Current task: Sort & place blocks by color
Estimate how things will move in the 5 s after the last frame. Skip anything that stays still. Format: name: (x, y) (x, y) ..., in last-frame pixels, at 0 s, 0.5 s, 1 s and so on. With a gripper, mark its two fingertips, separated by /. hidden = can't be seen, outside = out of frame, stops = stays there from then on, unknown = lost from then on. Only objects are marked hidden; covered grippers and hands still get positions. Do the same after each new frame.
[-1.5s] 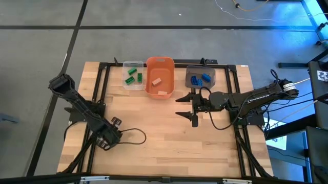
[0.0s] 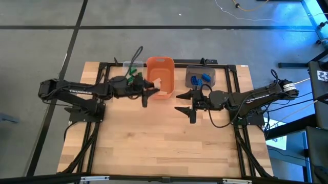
robot's left gripper: (159, 86)/(160, 90) (161, 77)/(163, 80) (159, 84)/(161, 88) (157, 74)/(160, 80) (154, 87)/(154, 95) (144, 89)/(144, 96) (133, 93)/(133, 93) (127, 98)/(127, 98) (131, 106)/(131, 106) stops
robot's right gripper: (175, 108)/(176, 97) (175, 105)/(177, 96) (175, 106)/(177, 96) (175, 105)/(177, 96) (175, 105)/(177, 95) (175, 105)/(177, 95) (175, 105)/(177, 95) (175, 105)/(177, 96) (177, 103)/(178, 95) (189, 101)/(189, 100) (203, 105)/(203, 105)

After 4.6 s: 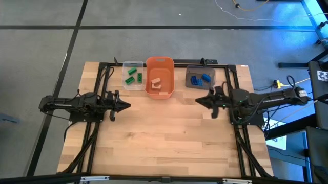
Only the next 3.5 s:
robot's right gripper: (194, 100)/(194, 100) (205, 105)/(205, 105) (206, 107)/(206, 107) stops

